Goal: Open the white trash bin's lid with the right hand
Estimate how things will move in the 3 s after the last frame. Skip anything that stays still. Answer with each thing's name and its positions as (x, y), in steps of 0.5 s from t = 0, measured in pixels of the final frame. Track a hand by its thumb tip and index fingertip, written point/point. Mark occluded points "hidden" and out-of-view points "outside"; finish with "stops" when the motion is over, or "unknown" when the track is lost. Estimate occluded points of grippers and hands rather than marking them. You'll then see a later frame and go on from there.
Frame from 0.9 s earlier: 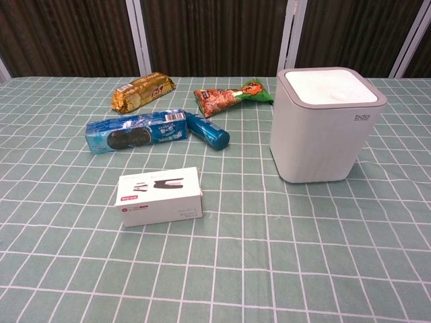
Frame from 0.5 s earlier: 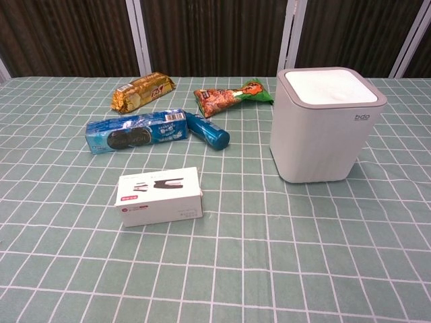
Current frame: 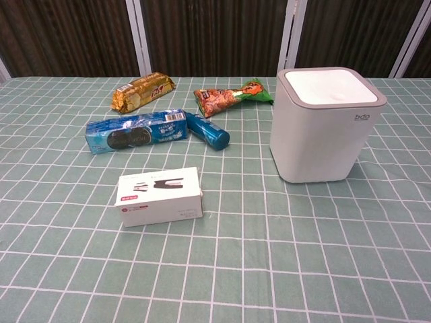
white trash bin lid: (330, 87) (330, 87) (330, 87) (331, 77) (327, 63) (321, 51) (321, 51)
black five-fingered robot hand: outside (430, 97)/(391, 73) (378, 108)/(341, 98) (383, 97)/(344, 79) (387, 91)/(346, 67) outside outside

